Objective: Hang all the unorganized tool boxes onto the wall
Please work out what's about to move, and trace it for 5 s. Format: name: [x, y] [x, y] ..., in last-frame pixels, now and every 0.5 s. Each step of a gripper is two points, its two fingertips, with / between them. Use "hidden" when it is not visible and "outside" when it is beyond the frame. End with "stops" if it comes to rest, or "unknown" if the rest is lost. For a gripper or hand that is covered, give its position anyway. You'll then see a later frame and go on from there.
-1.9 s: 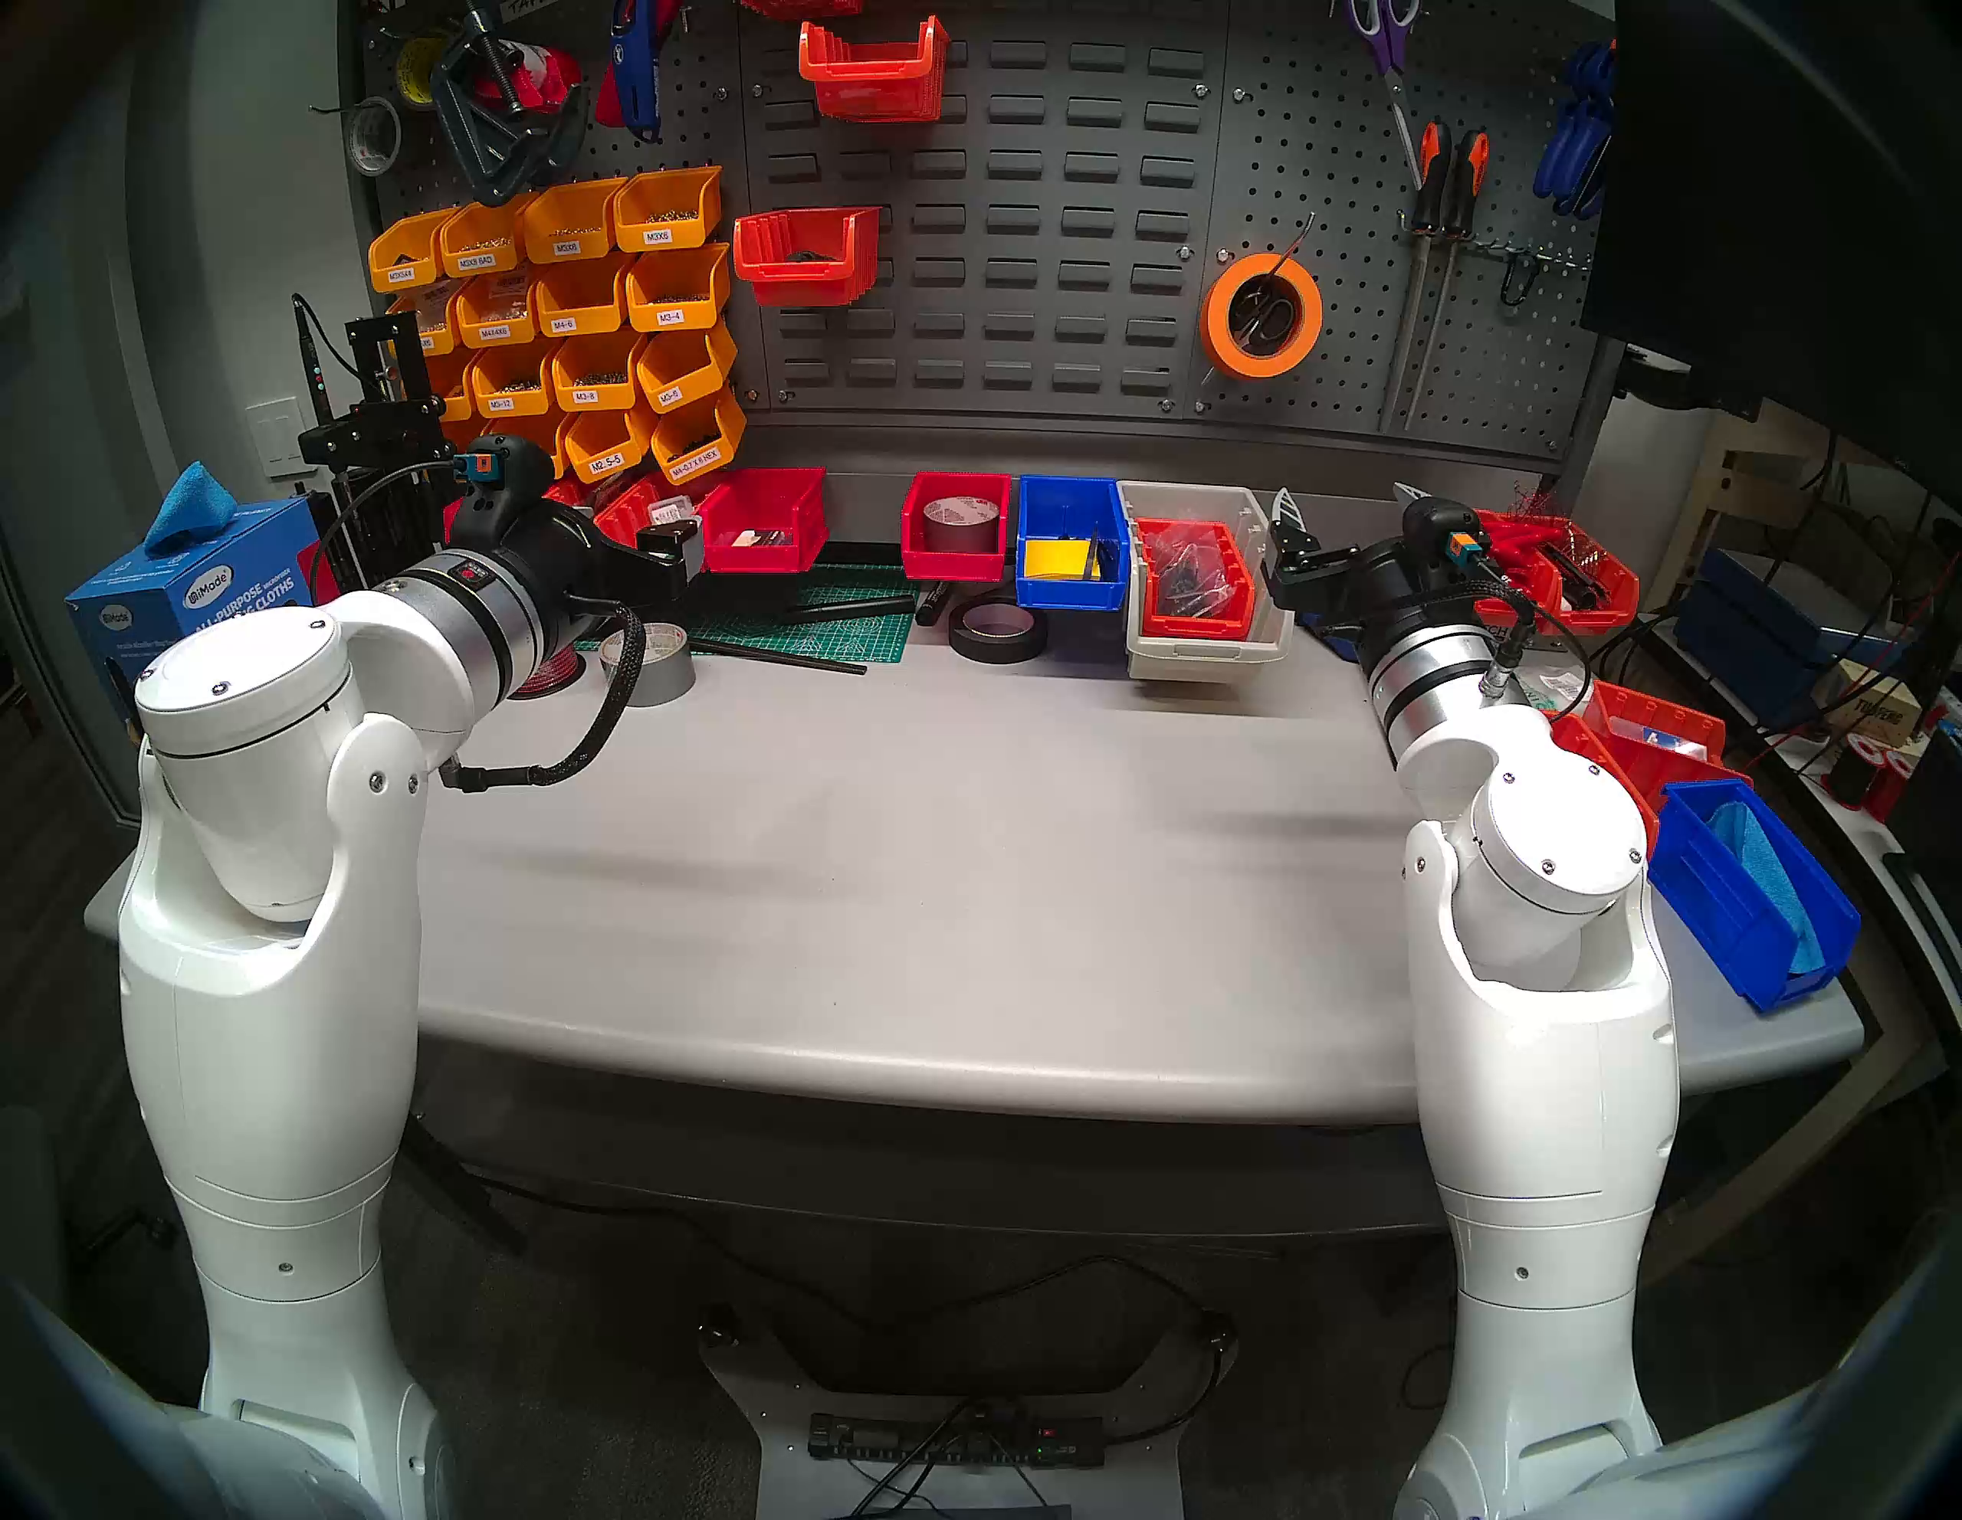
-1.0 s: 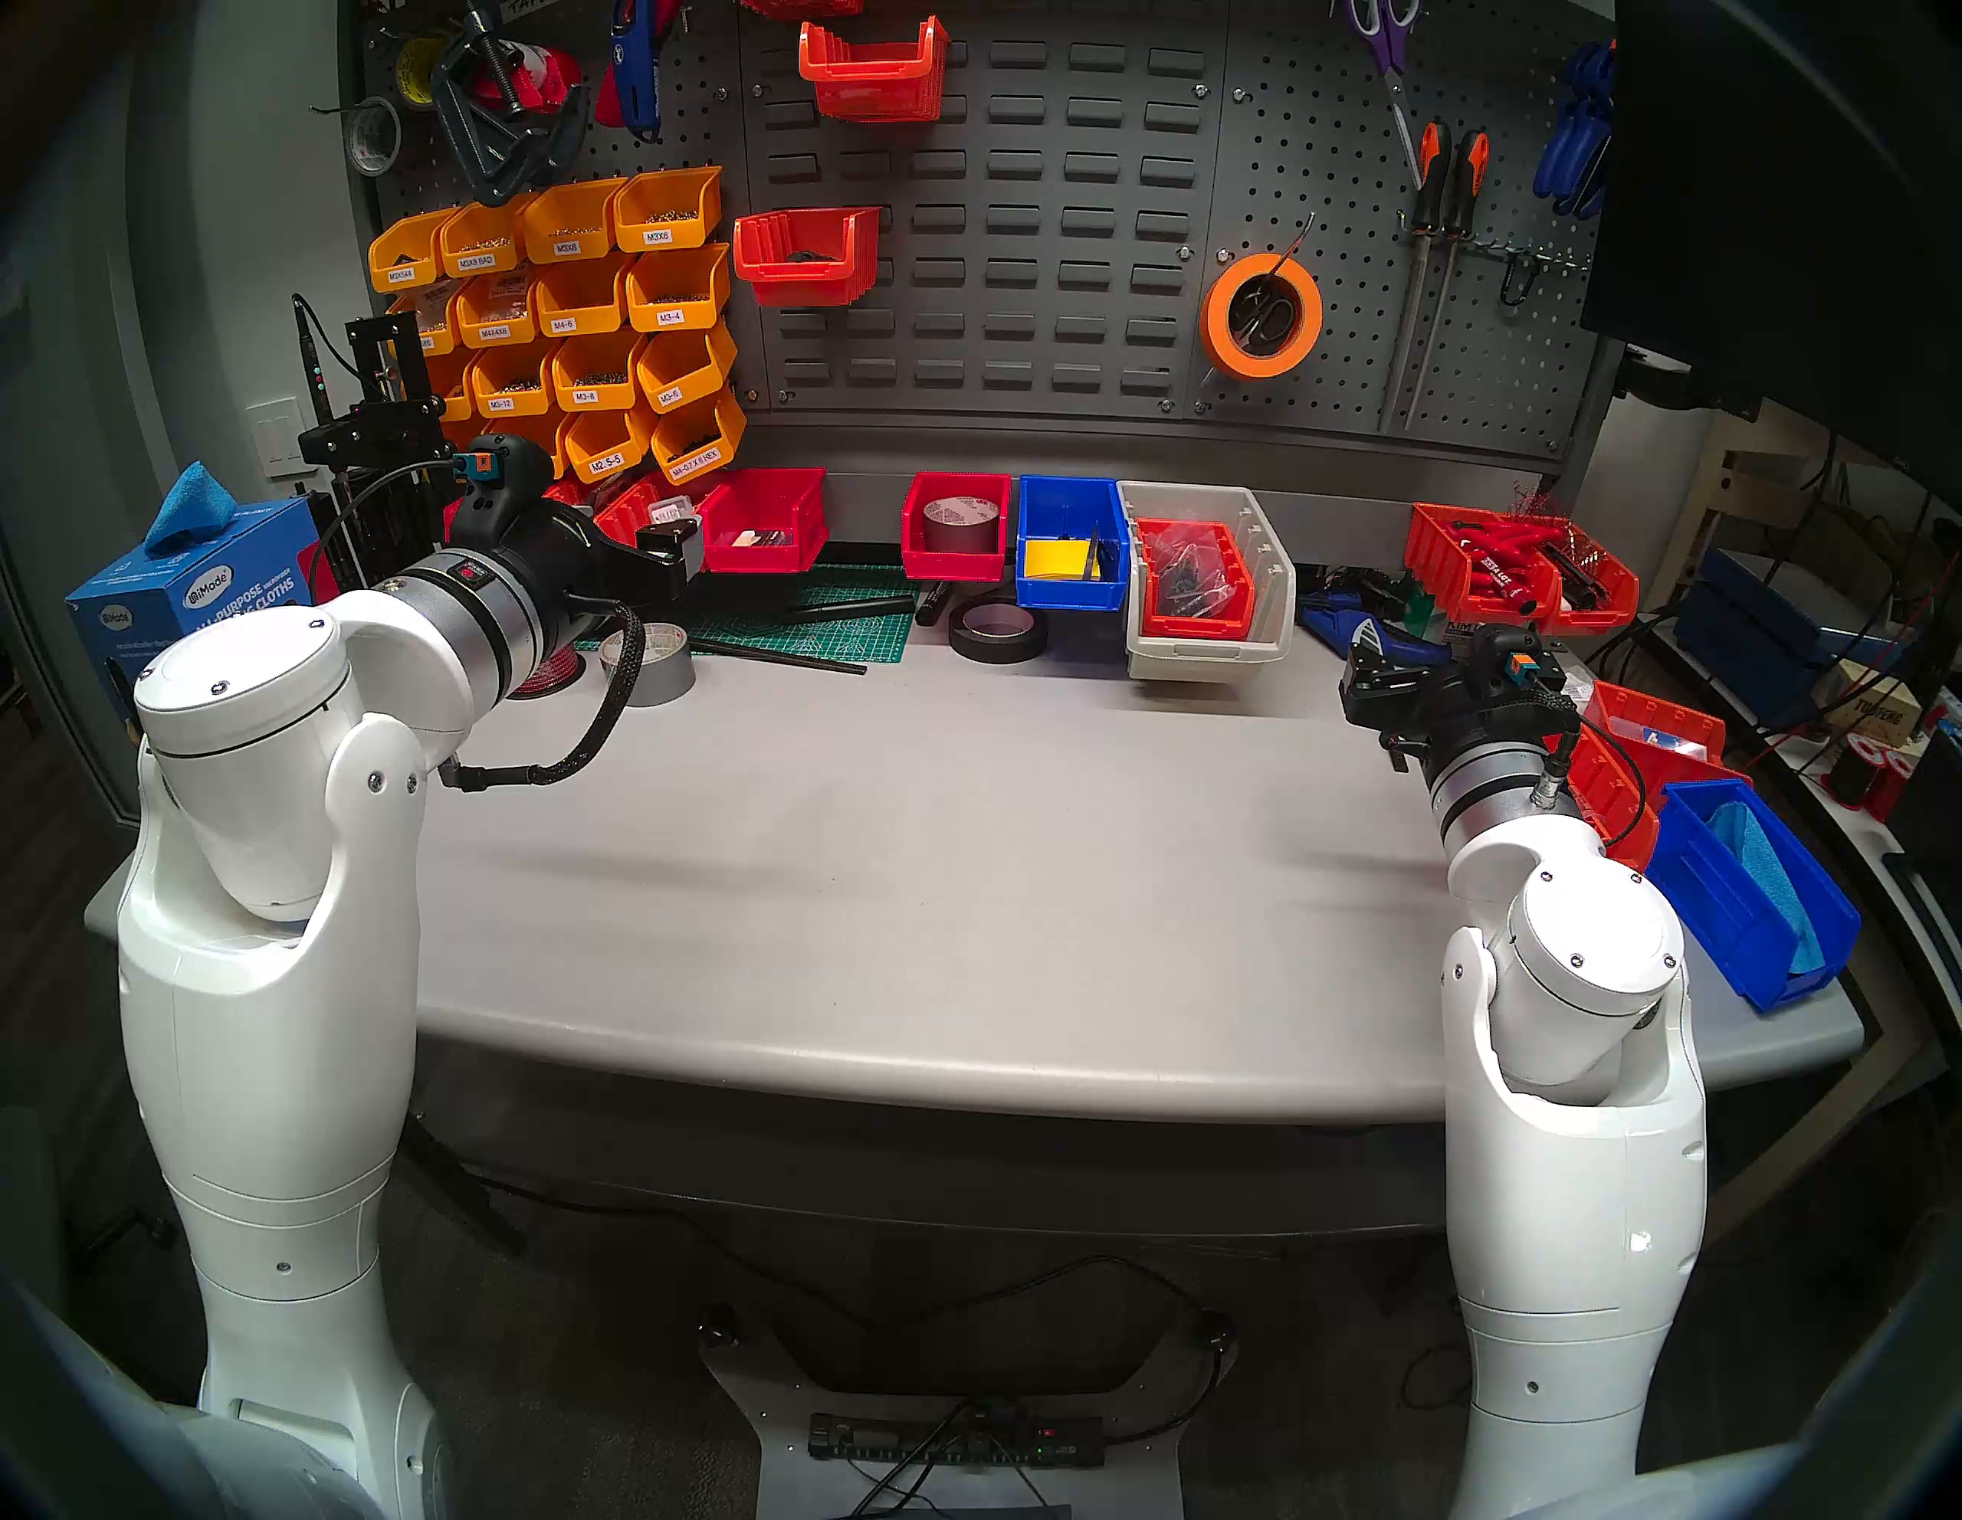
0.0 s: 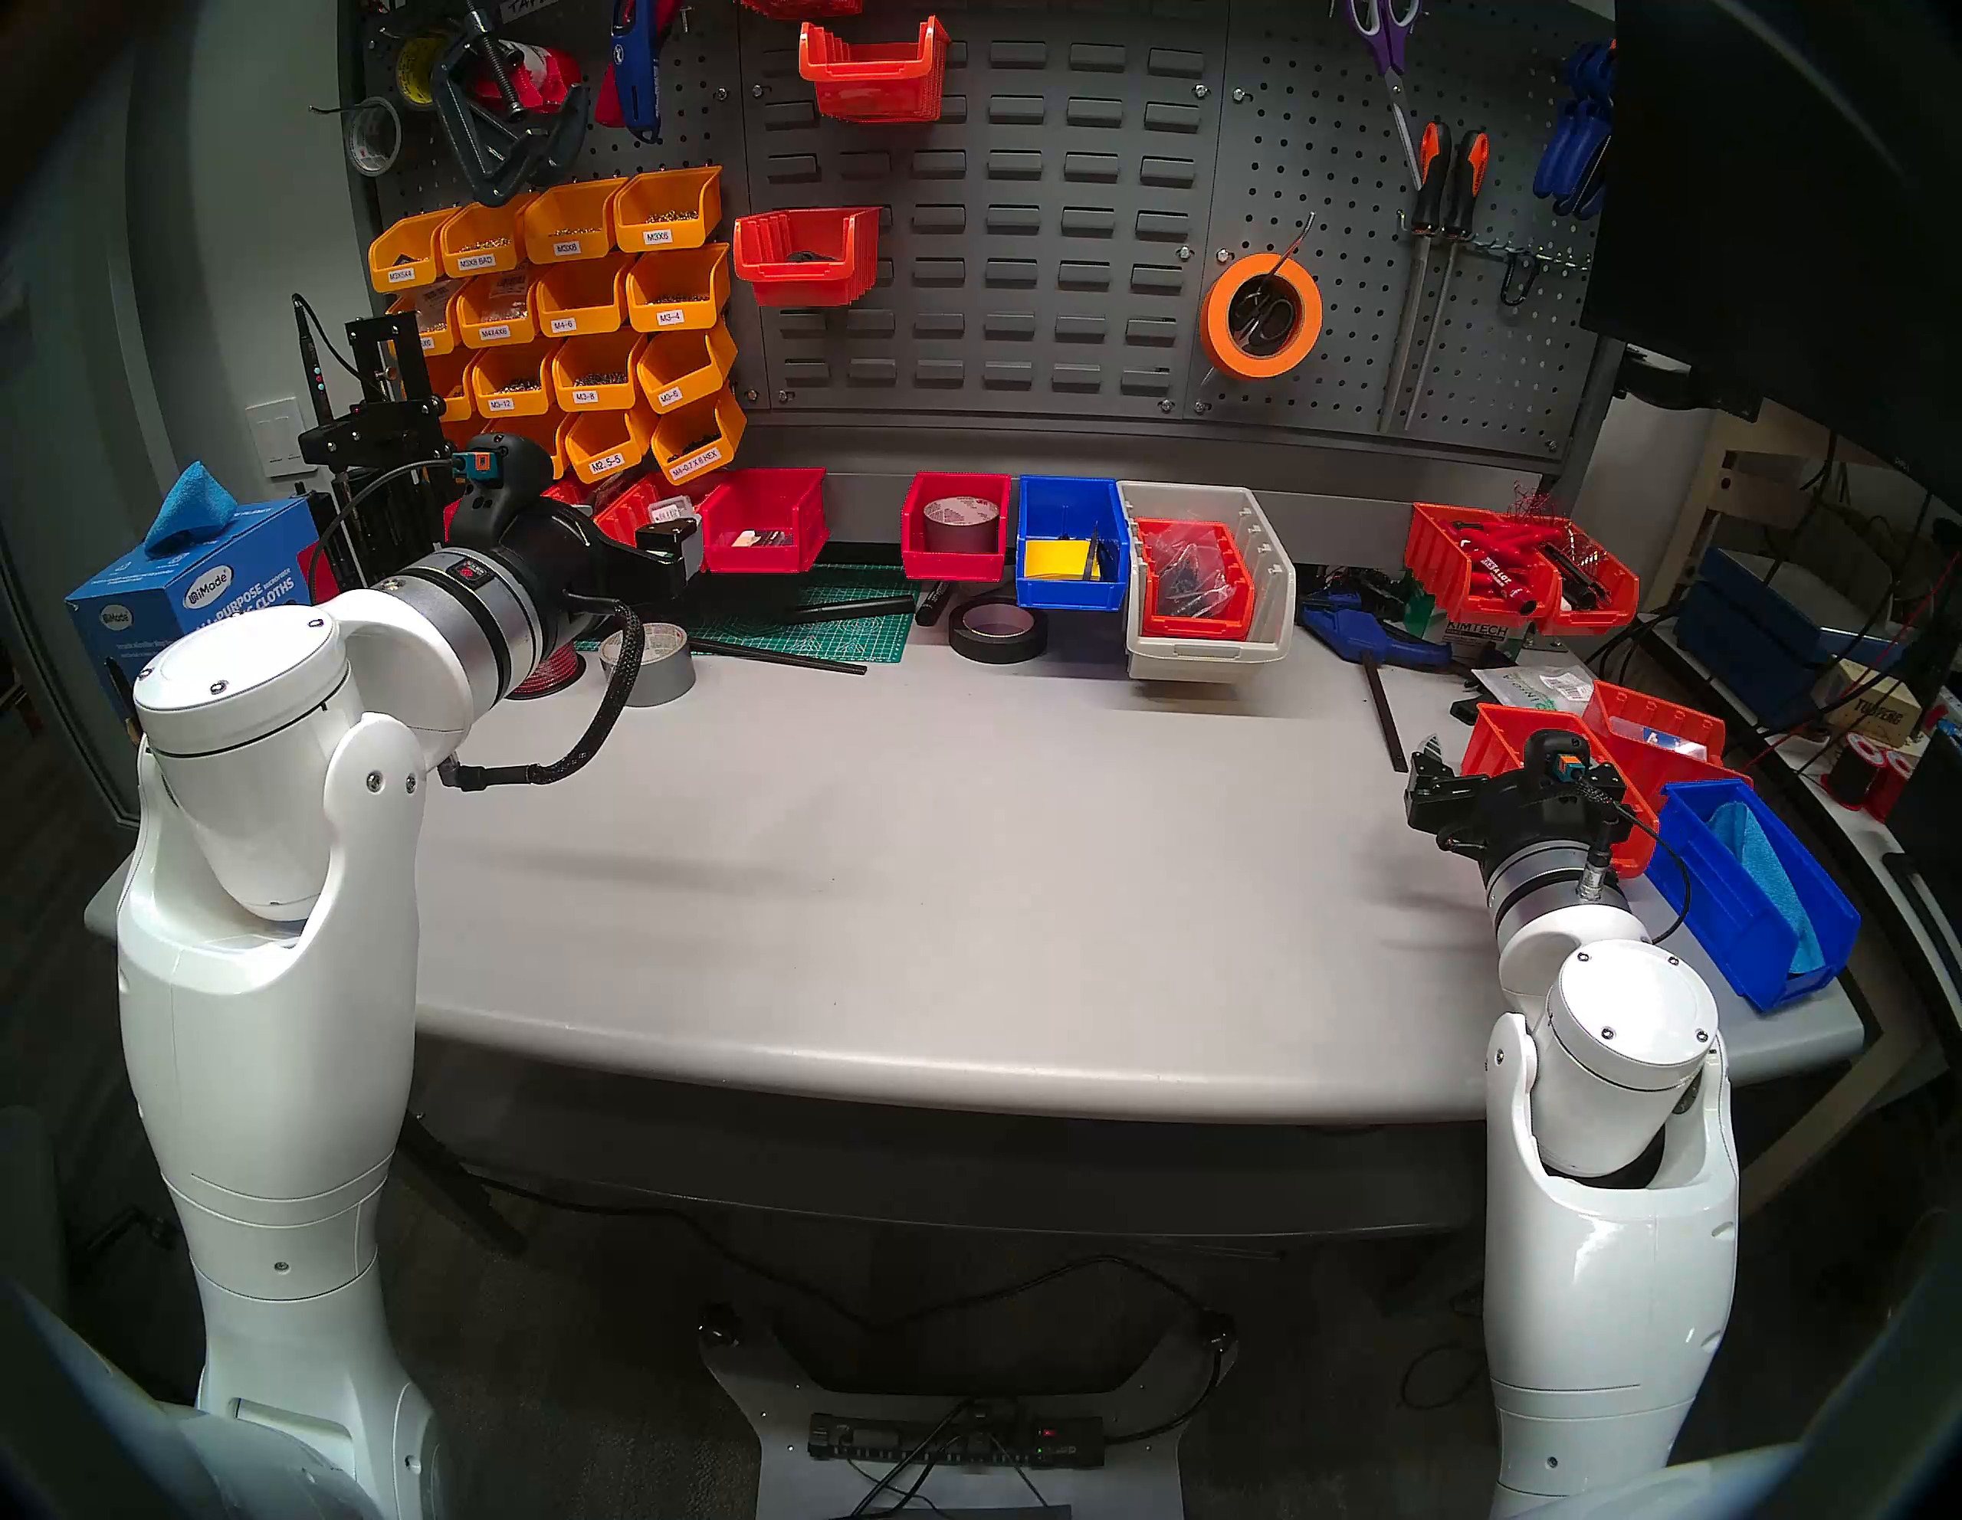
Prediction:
red tool bin with small parts: [1557, 784] [1557, 784] [1548, 779] [1528, 764] [1488, 724] [1453, 682] [1435, 641] [1409, 642] [1386, 633] [1363, 624] [1341, 681]
robot's right gripper: [1559, 775]/[1449, 768] [1573, 796]/[1463, 792] [1561, 805]/[1452, 800] [1503, 798]/[1499, 797] [1489, 774]/[1486, 774] [1499, 707]/[1496, 707] [1466, 665]/[1464, 666] [1458, 654]/[1456, 655] [1425, 634]/[1424, 635] [1417, 610]/[1414, 611] [1402, 661]/[1400, 663]

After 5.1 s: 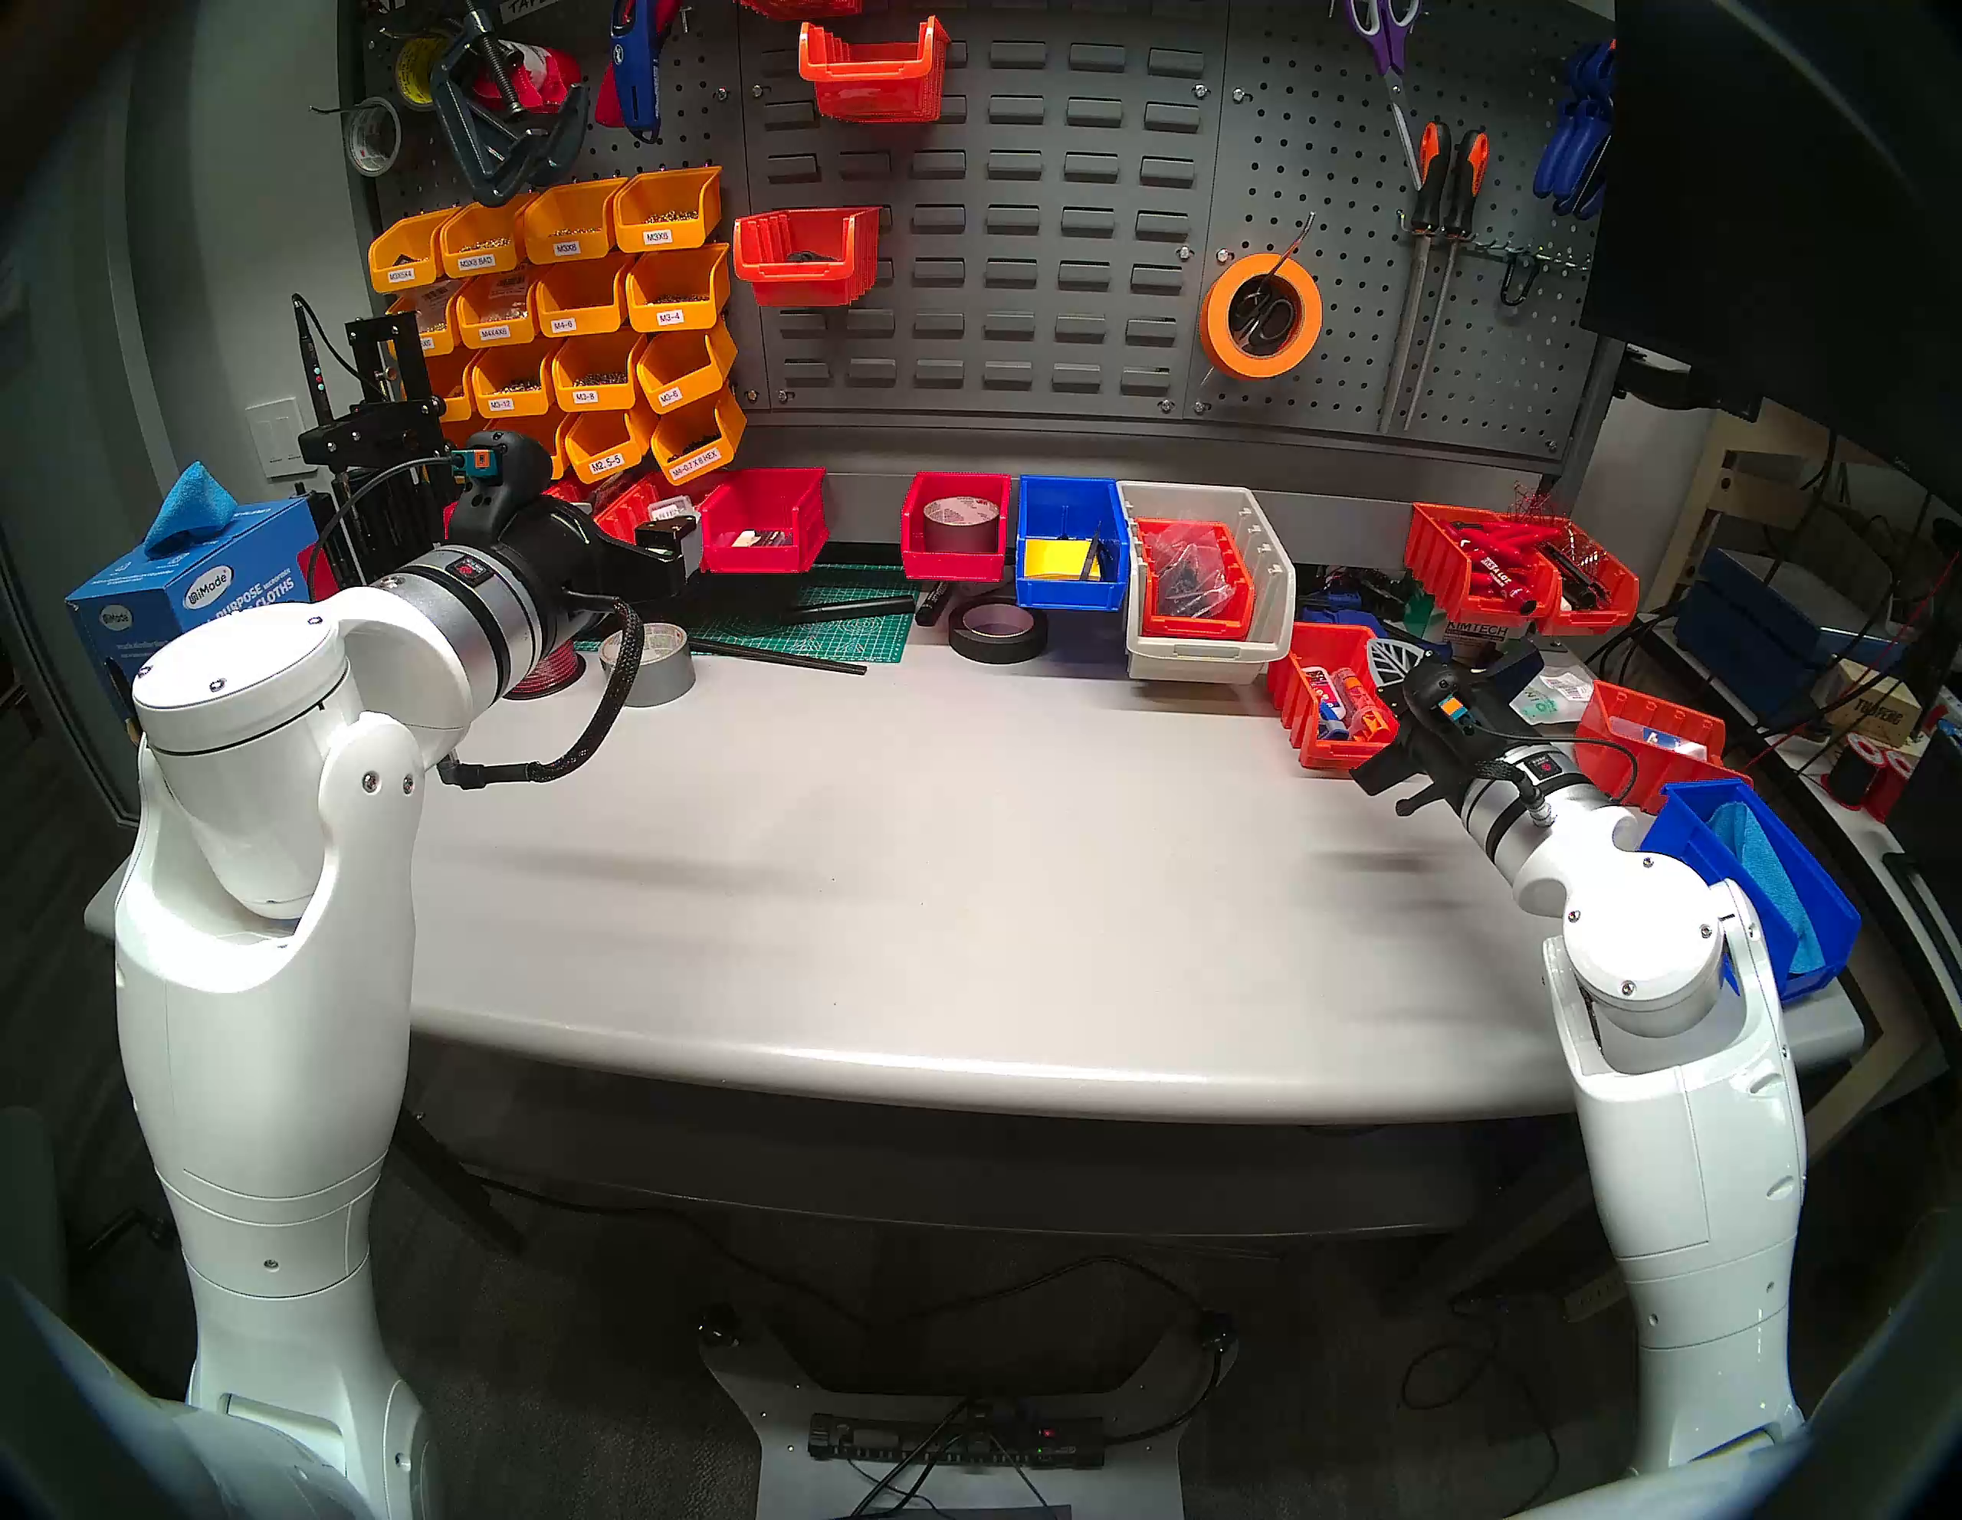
robot's right gripper: [1402, 671]/[1400, 673] [1442, 667]/[1348, 723] [1452, 677]/[1388, 713] [1474, 674]/[1379, 730] [1503, 673]/[1400, 711] [1509, 692]/[1407, 712] [1504, 721]/[1405, 731] [1494, 728]/[1402, 736] [1462, 704]/[1372, 715] [1470, 710]/[1382, 716] [1441, 694]/[1396, 694]

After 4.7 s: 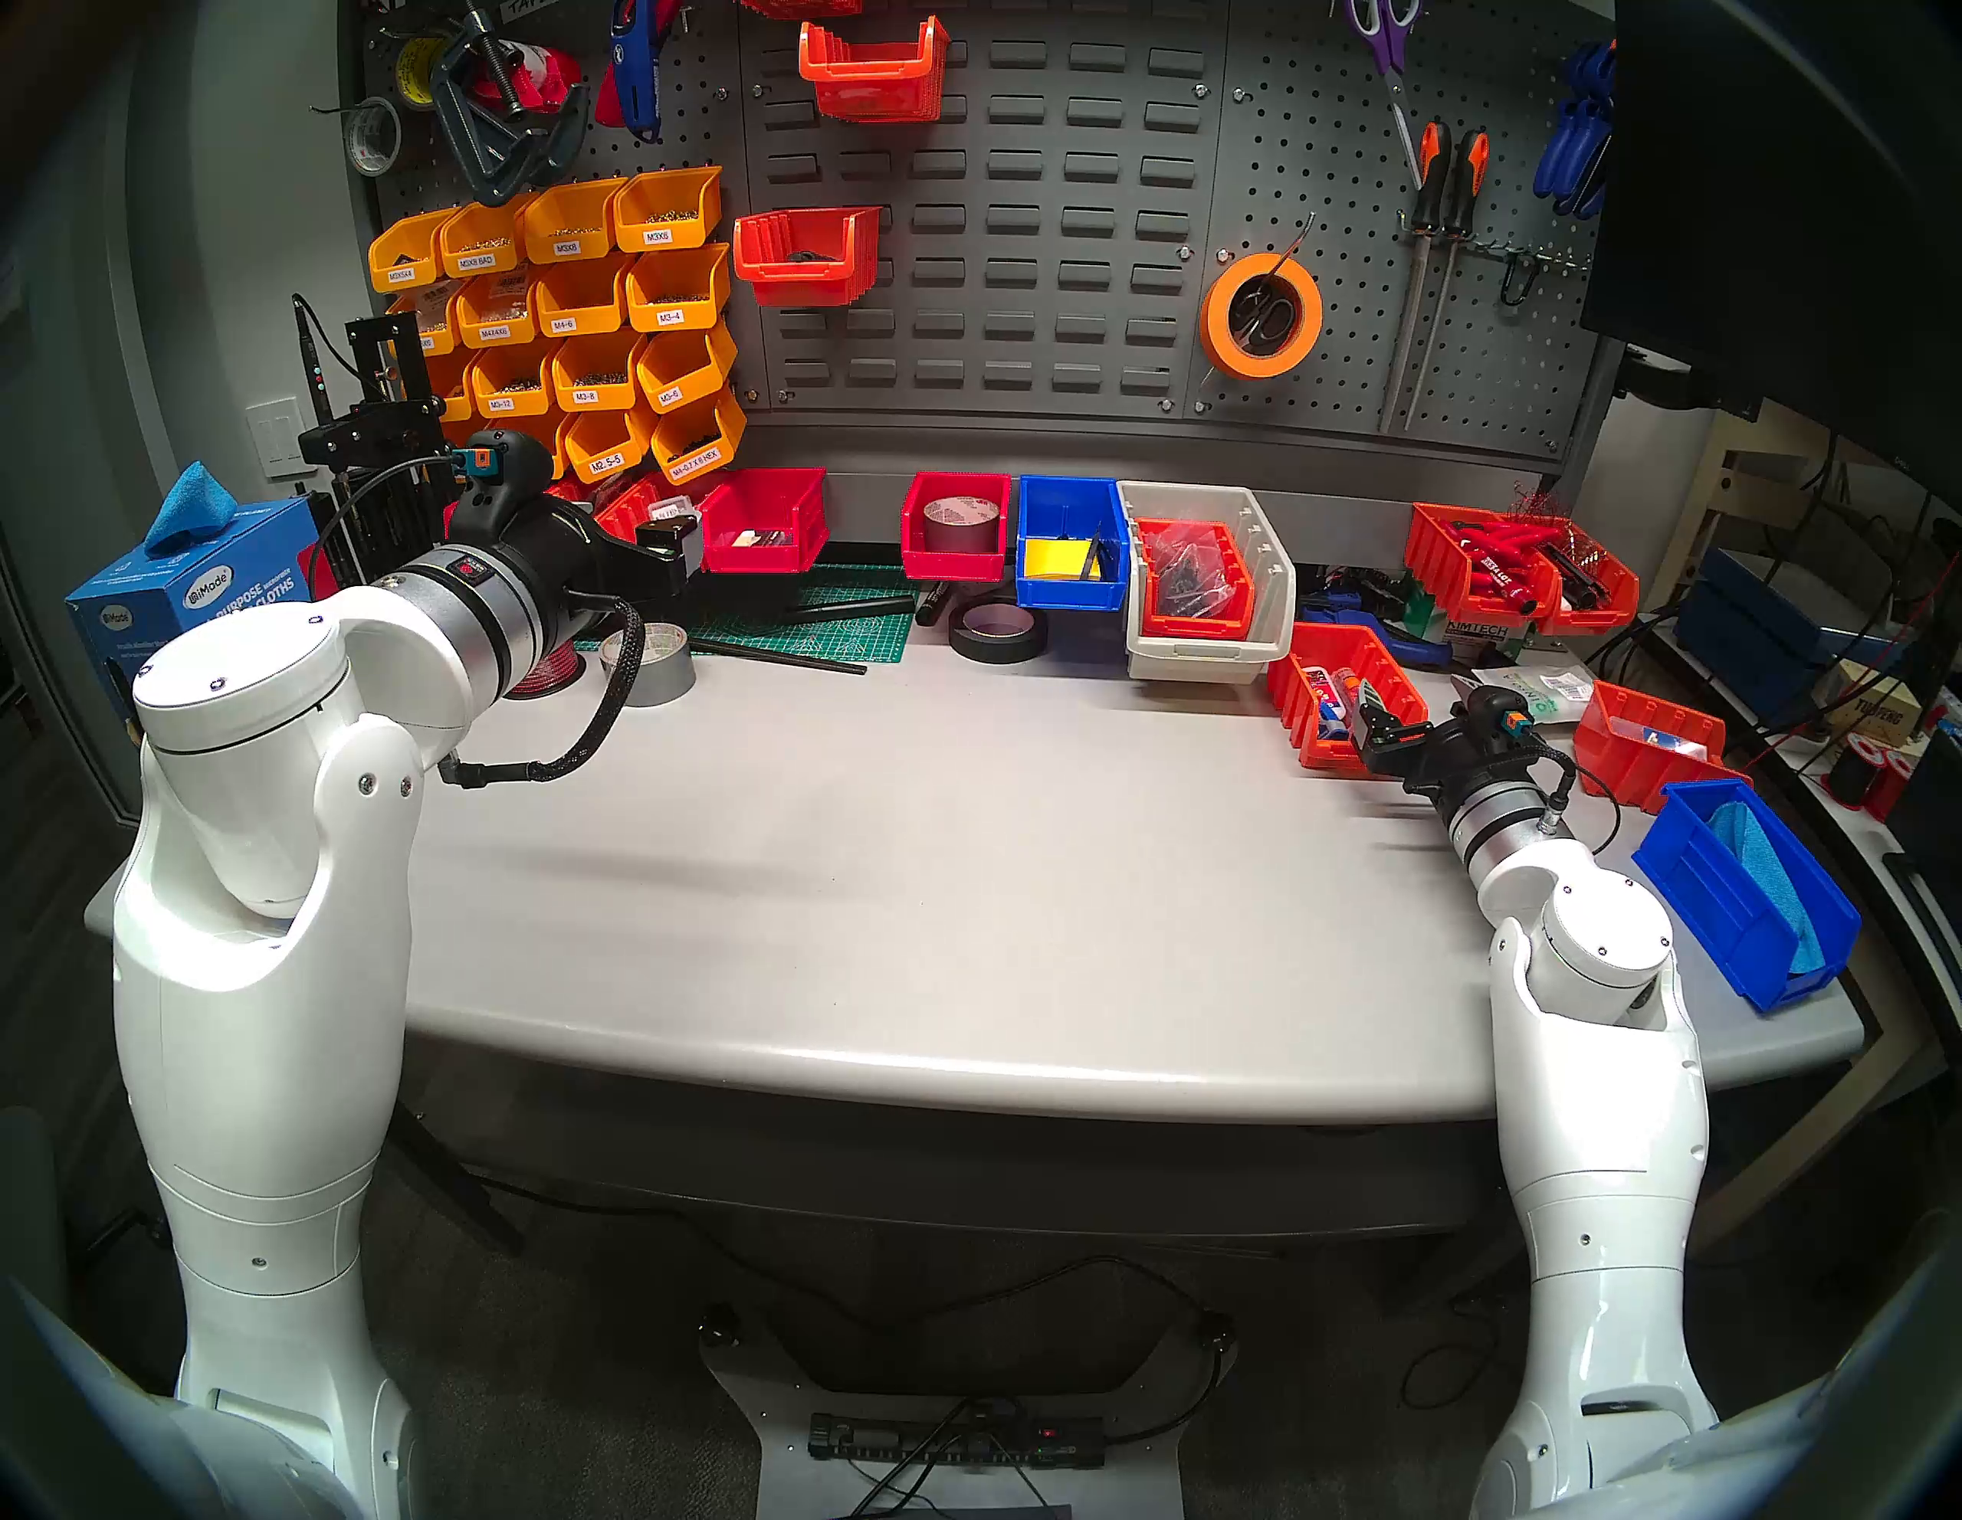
robot's right gripper: [1470, 708]/[1384, 711] [1417, 688]/[1414, 688] [1452, 693]/[1369, 691] [1466, 679]/[1380, 678] [1539, 604]/[1454, 594] [1530, 631]/[1445, 613] [1519, 645]/[1436, 625] [1495, 695]/[1412, 680] [1477, 714]/[1395, 701] [1447, 725]/[1369, 715] [1417, 713]/[1414, 713]

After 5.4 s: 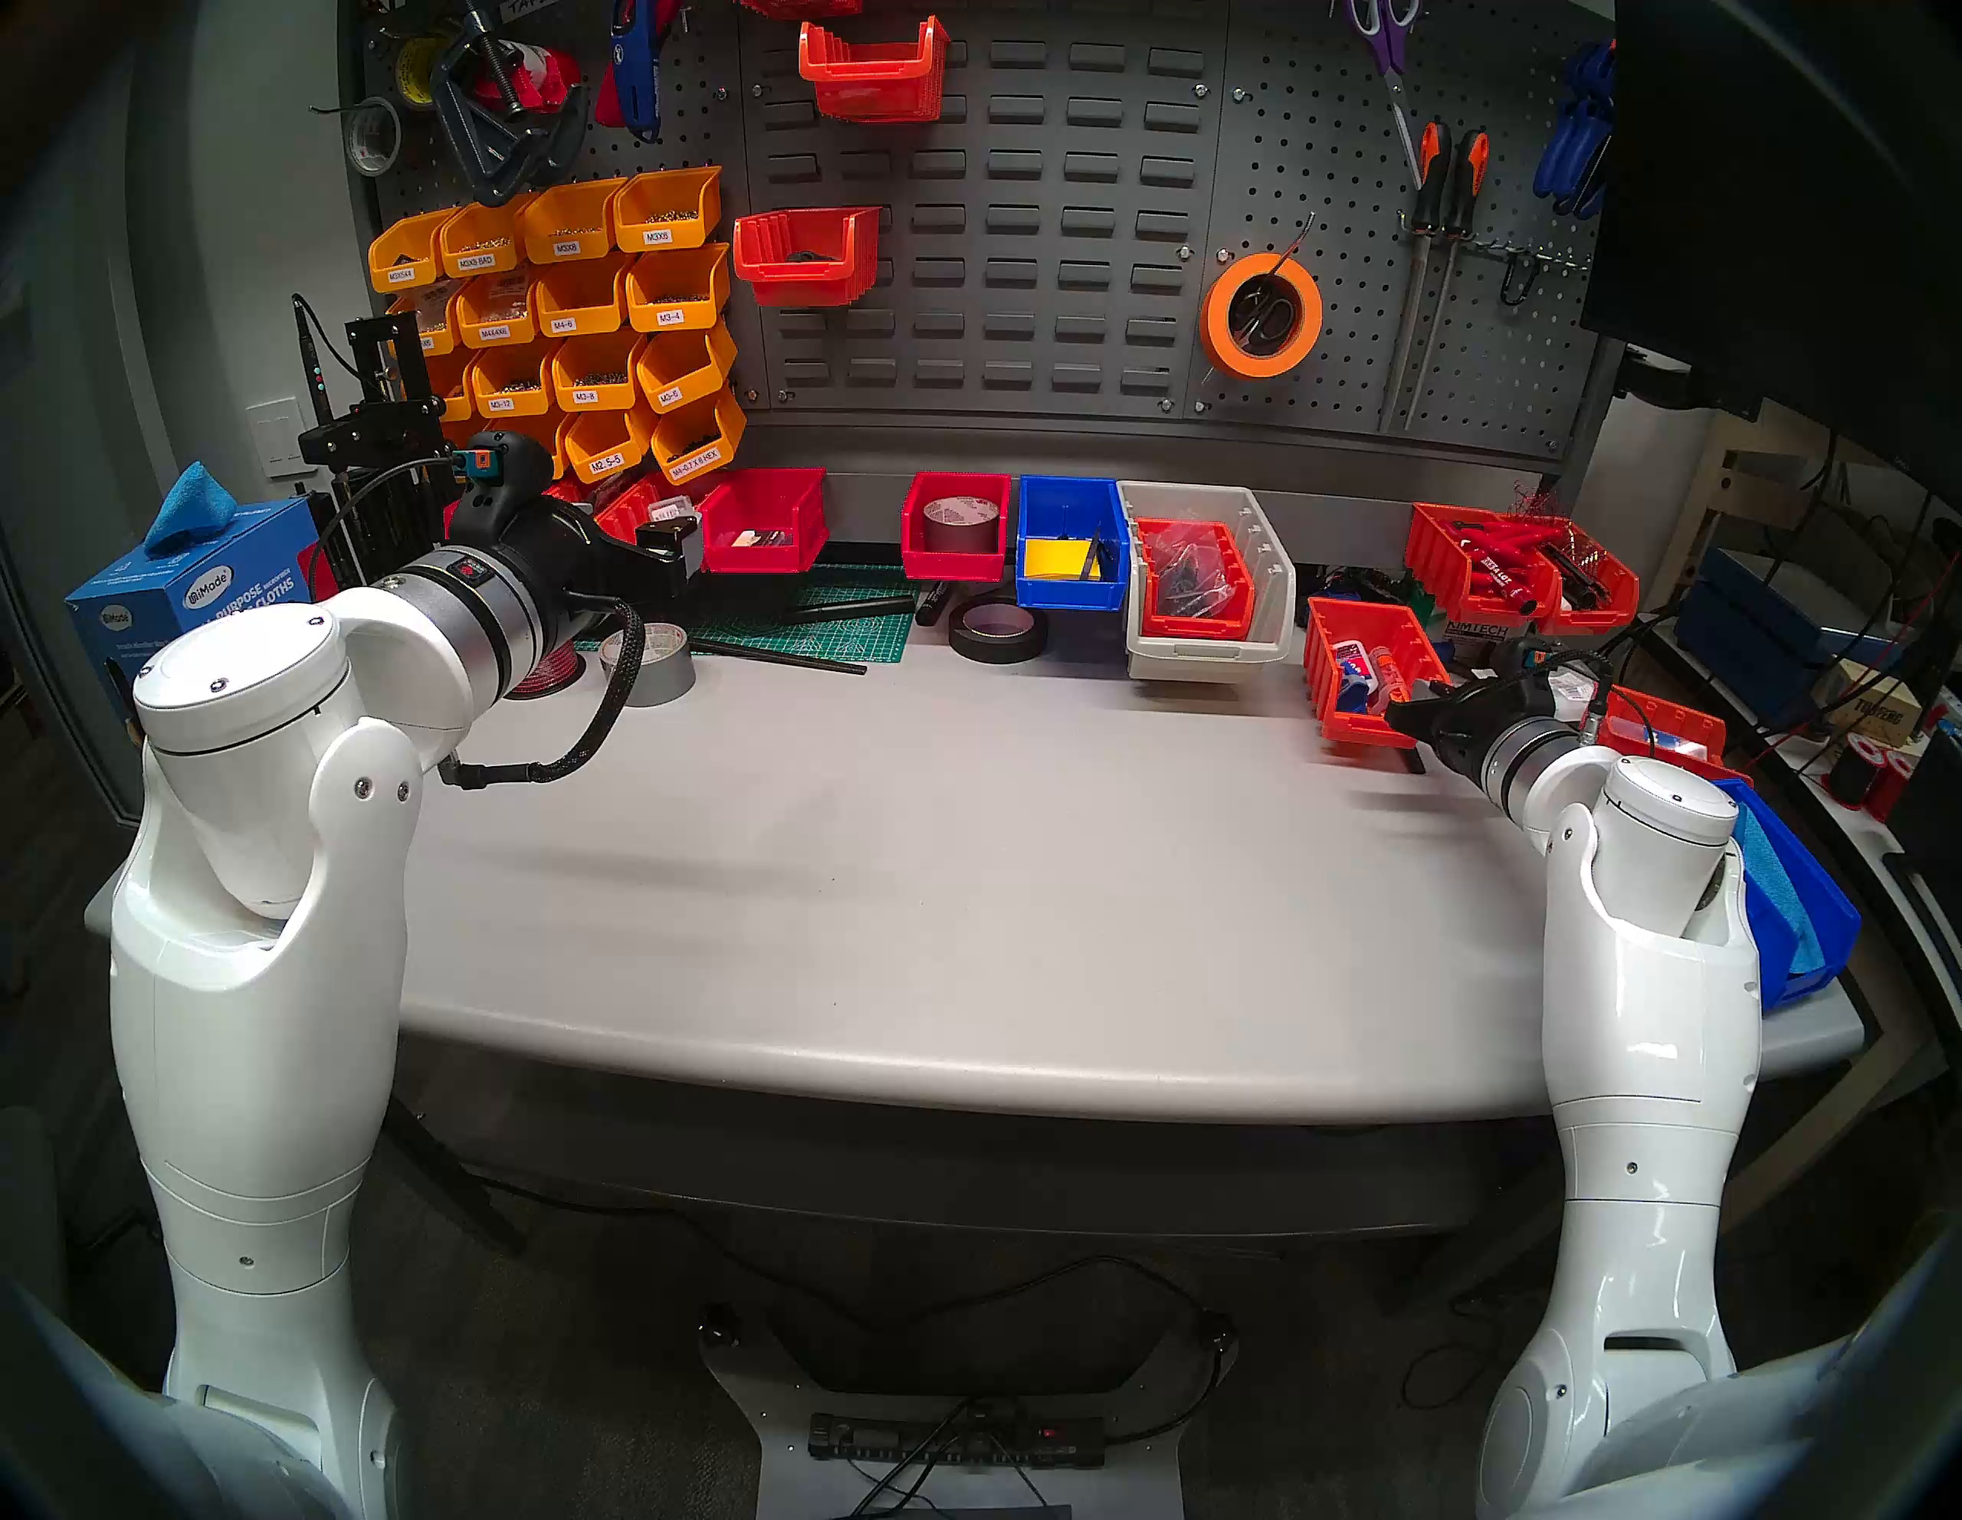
red tool bin with small parts: [1377, 671] [1379, 633] [1381, 595] [1381, 560] [1376, 543] [1366, 532] stops
robot's right gripper: [1442, 701]/[1439, 701] [1454, 655]/[1452, 655] [1449, 626]/[1446, 626] [1449, 581]/[1447, 581] [1443, 560]/[1441, 560] [1430, 553]/[1428, 553] [1427, 542]/[1425, 541] [1429, 534]/[1424, 533] [1438, 536]/[1433, 536] [1429, 523]/[1423, 522] [1421, 527]/[1416, 526]

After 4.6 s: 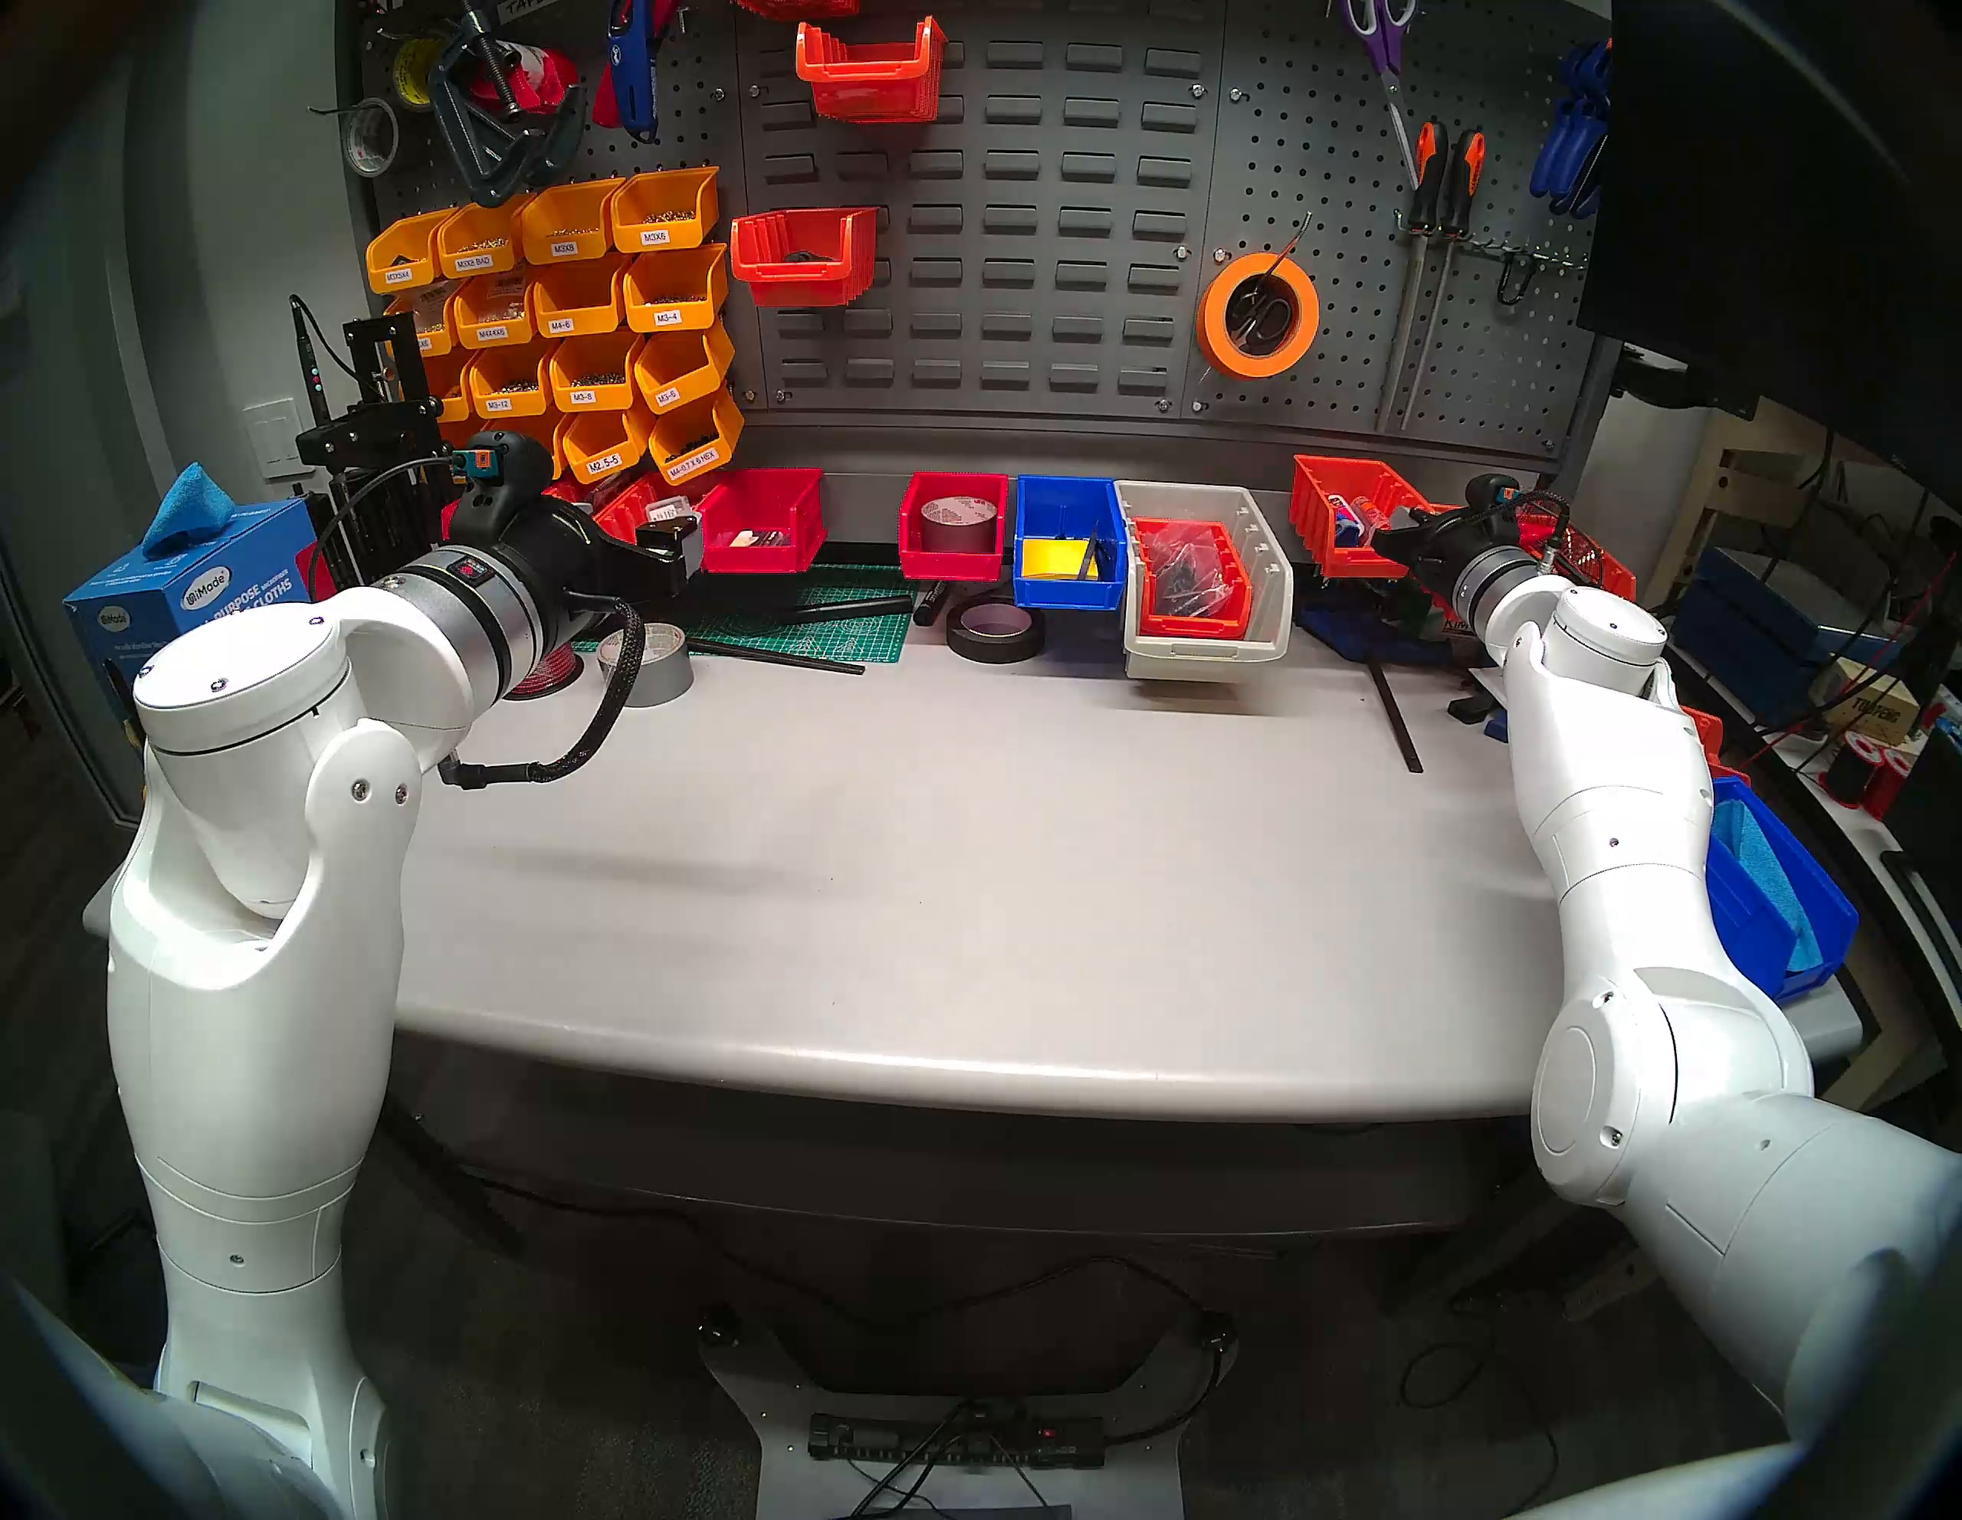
robot's right gripper: [1426, 522]/[1420, 521] [1421, 527]/[1416, 526] [1420, 538]/[1416, 537] [1413, 558]/[1409, 557] [1412, 571]/[1409, 570] [1416, 560]/[1412, 560] [1421, 529]/[1418, 528] stops

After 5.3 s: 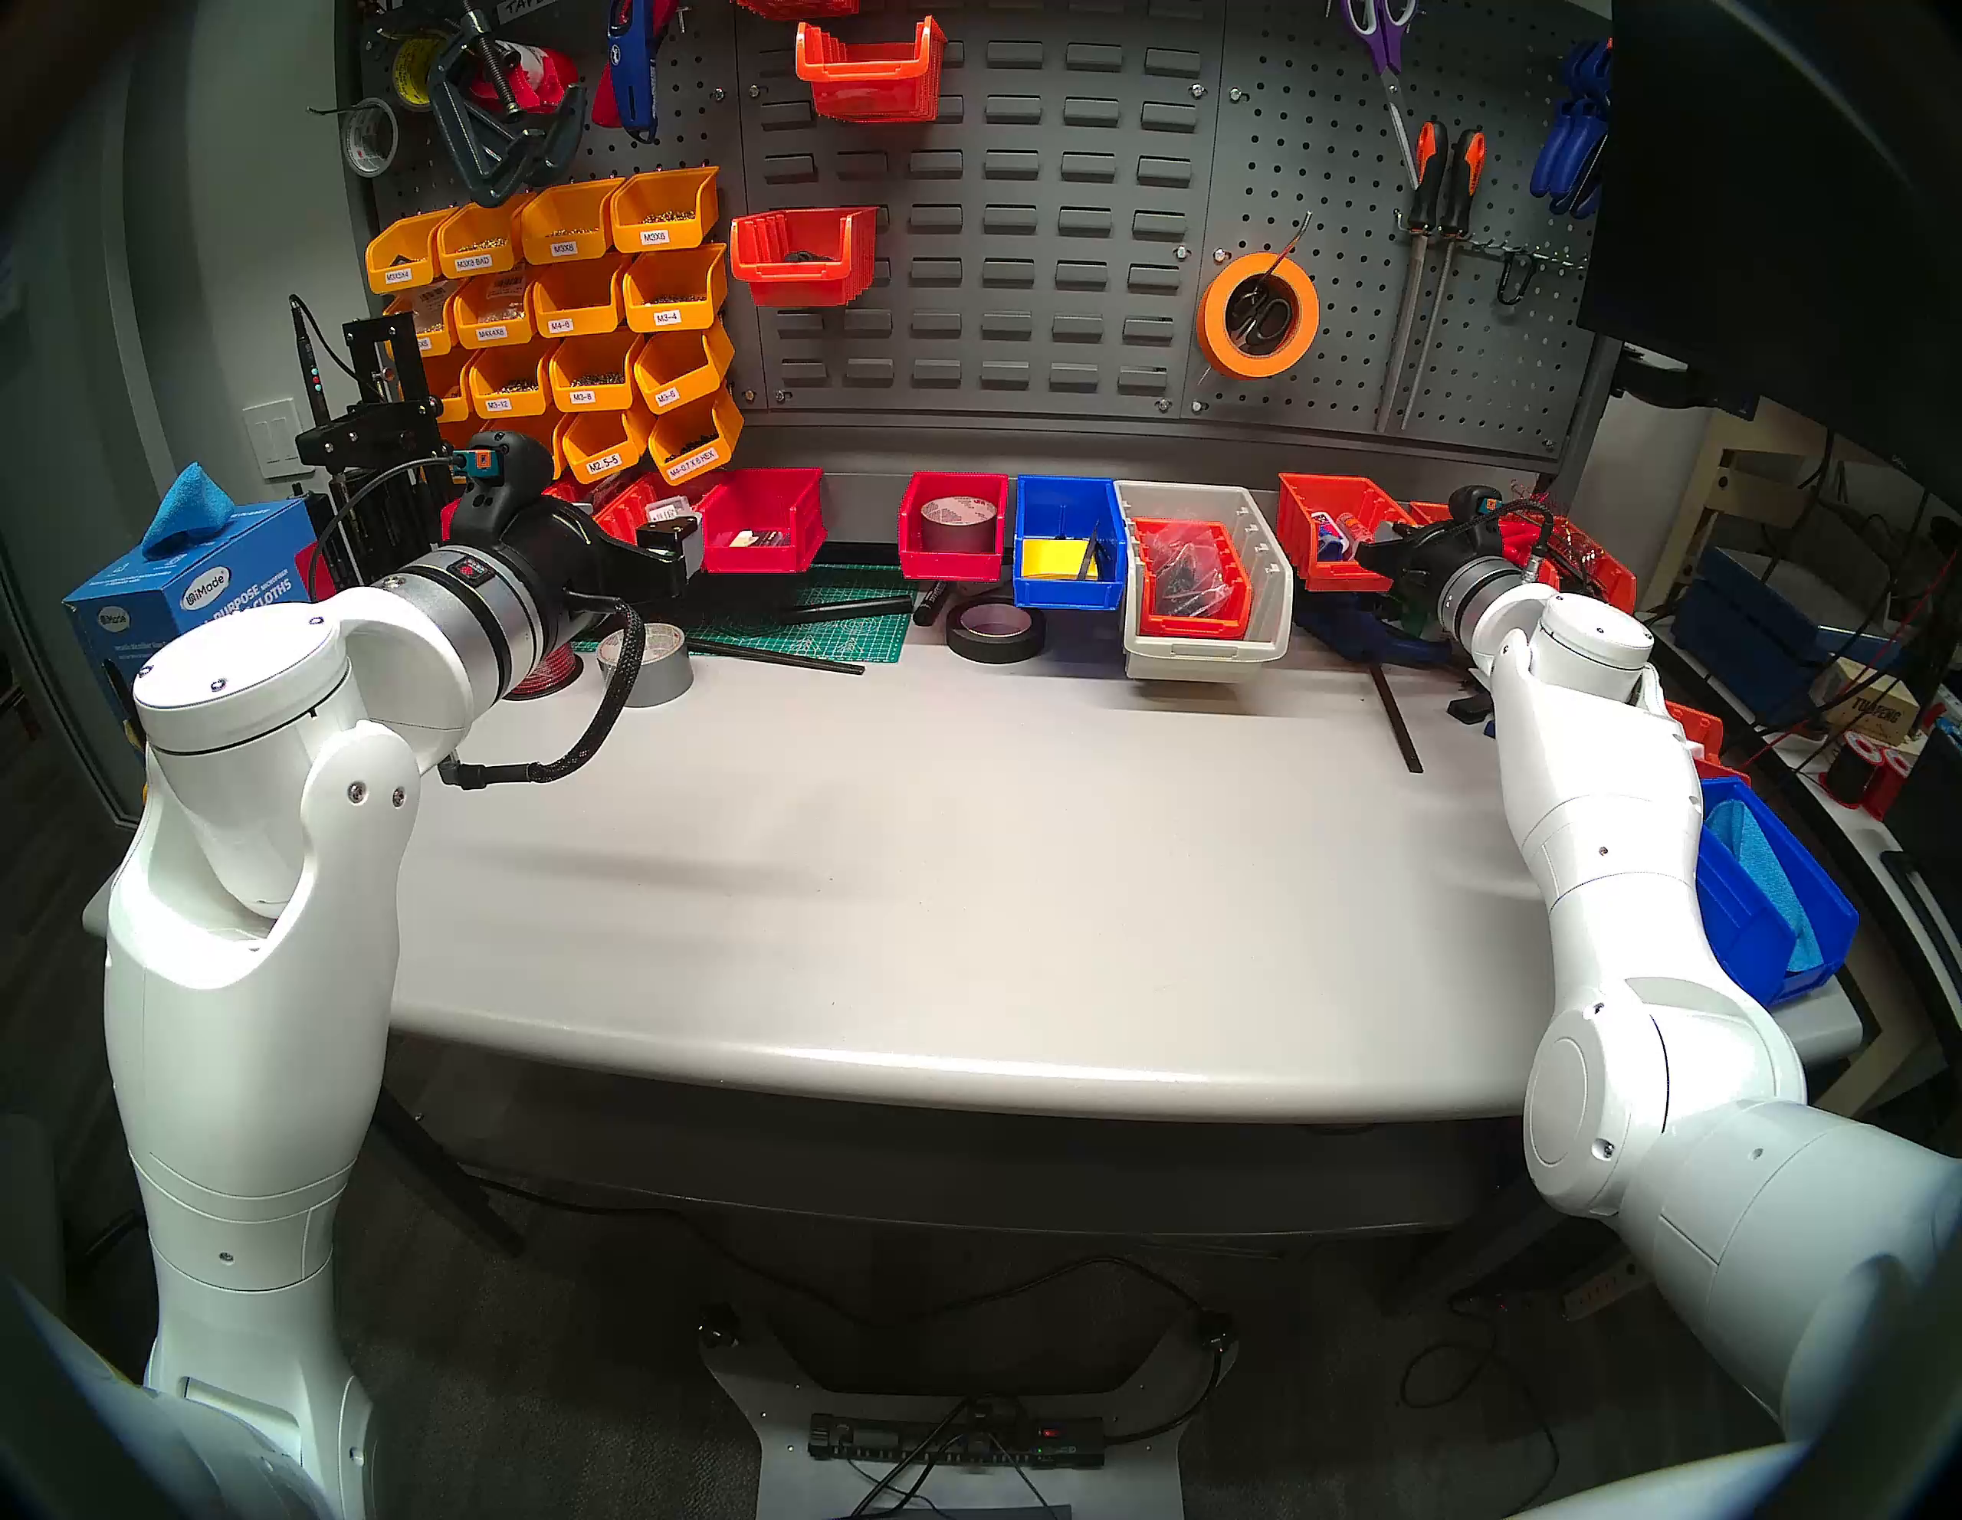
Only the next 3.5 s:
robot's right gripper: [1408, 536]/[1403, 536] [1392, 541]/[1387, 540] [1379, 545]/[1362, 543] [1402, 548]/[1330, 540] [1429, 508]/[1355, 498] [1465, 503]/[1392, 493] [1461, 495]/[1384, 488] unknown

